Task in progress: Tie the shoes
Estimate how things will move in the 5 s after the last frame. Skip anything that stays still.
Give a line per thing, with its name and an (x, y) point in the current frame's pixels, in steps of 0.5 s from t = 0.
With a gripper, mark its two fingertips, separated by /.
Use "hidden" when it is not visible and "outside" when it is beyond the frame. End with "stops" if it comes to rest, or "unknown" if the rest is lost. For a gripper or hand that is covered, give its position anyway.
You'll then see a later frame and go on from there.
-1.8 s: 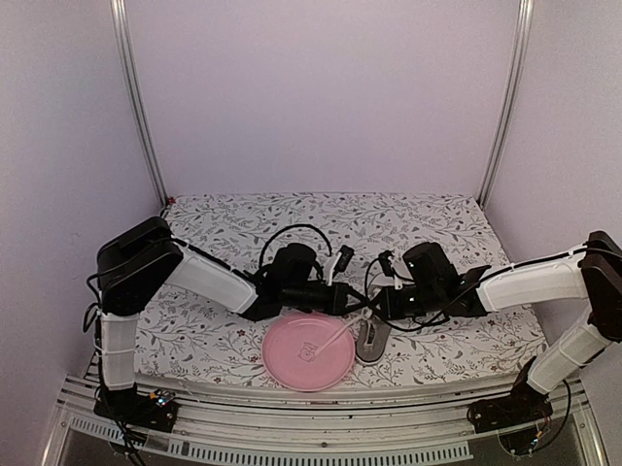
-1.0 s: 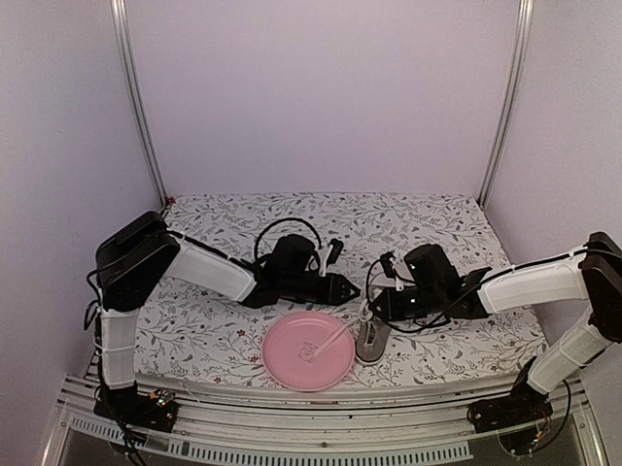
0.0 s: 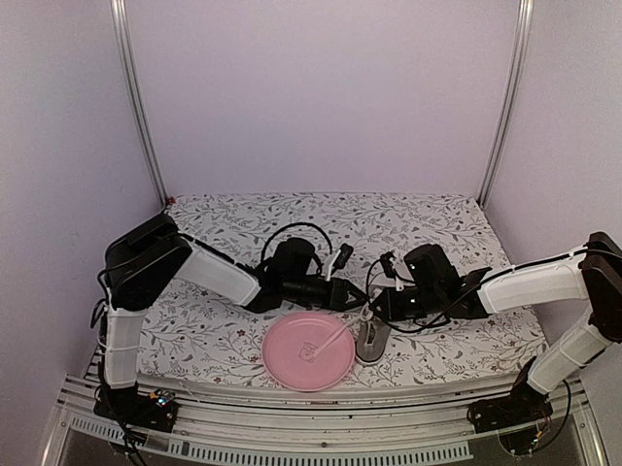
robot's left gripper: (362, 300)/(368, 300) (366, 304)/(370, 305) (369, 307)/(370, 307) (368, 307)/(368, 307) (365, 307)/(366, 307) (365, 306)/(366, 306) (365, 305)/(365, 305) (360, 305)/(360, 305) (352, 305)/(352, 305) (342, 302)/(342, 302) (340, 301)/(340, 301)
robot's right gripper: (369, 309)/(370, 309) (370, 309)/(370, 309) (370, 310)/(371, 310) (370, 310)/(372, 310) (374, 298)/(386, 297) (365, 314)/(378, 312) (372, 303)/(373, 303) (385, 296)/(386, 296) (393, 297)/(394, 297) (398, 299)/(399, 299) (401, 301)/(402, 301)

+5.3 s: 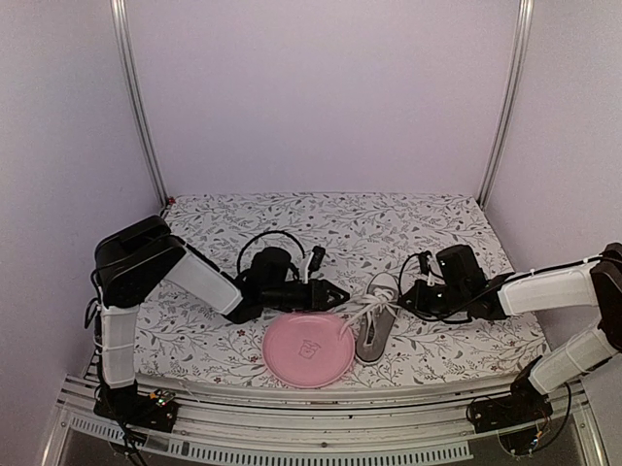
pink plate: (308, 349) (308, 349) (308, 349) (306, 354) (305, 356) (305, 356) (305, 356) (305, 356) (303, 358) (298, 365) (297, 365)
robot's left gripper: (340, 298)/(348, 297) (353, 295)/(365, 293) (361, 299)/(371, 298) (363, 305)/(363, 305) (358, 298)/(358, 298) (349, 273)/(362, 278) (380, 287)/(388, 301) (354, 300)/(369, 313) (364, 317)/(377, 323) (355, 316)/(370, 322) (367, 284)/(381, 292)
robot's right gripper: (399, 301)/(400, 301) (397, 298)/(398, 298) (397, 298)/(398, 298) (397, 297)/(398, 297) (402, 297)/(403, 297) (397, 290)/(397, 290) (382, 281)/(394, 283) (391, 293)/(414, 300) (378, 297)/(398, 305) (384, 284)/(404, 292) (392, 289)/(403, 295)

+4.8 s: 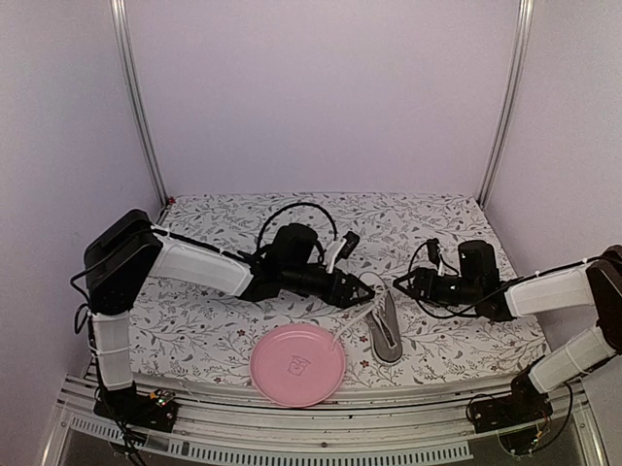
robot's left gripper: (358, 288)/(373, 295) (367, 295)/(380, 304) (369, 295)/(379, 303) (355, 291)/(374, 302) (344, 290)/(361, 293) (352, 300)/(363, 300) (356, 299)/(366, 298) (360, 301)/(367, 300) (361, 301)/(361, 301) (348, 296)/(348, 296) (342, 299)/(343, 299)
robot's right gripper: (394, 283)/(407, 289) (387, 287)/(396, 293) (384, 288)/(388, 291) (393, 293)/(394, 293) (412, 304)/(413, 305) (410, 285)/(427, 297) (384, 282)/(399, 289) (375, 287)/(386, 292) (381, 287)/(381, 287) (393, 289)/(393, 289) (398, 293)/(398, 293)

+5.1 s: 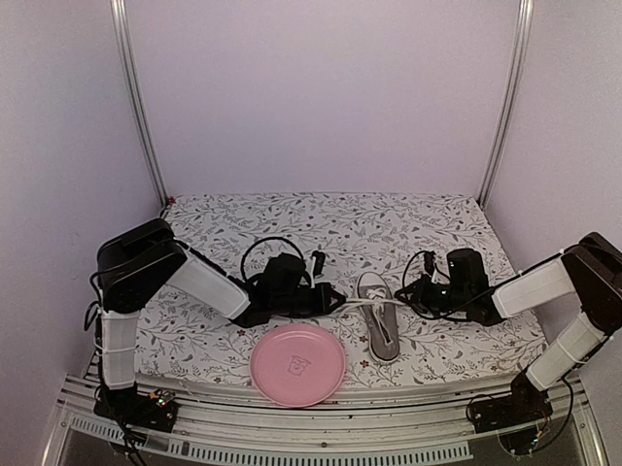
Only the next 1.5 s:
robot's left gripper: (342, 299)/(342, 299) (340, 297)/(341, 297) (325, 244)/(350, 246) (129, 226)/(158, 215)
robot's right gripper: (398, 294)/(399, 294) (400, 293)/(401, 293) (402, 246)/(426, 255) (488, 228)/(515, 241)

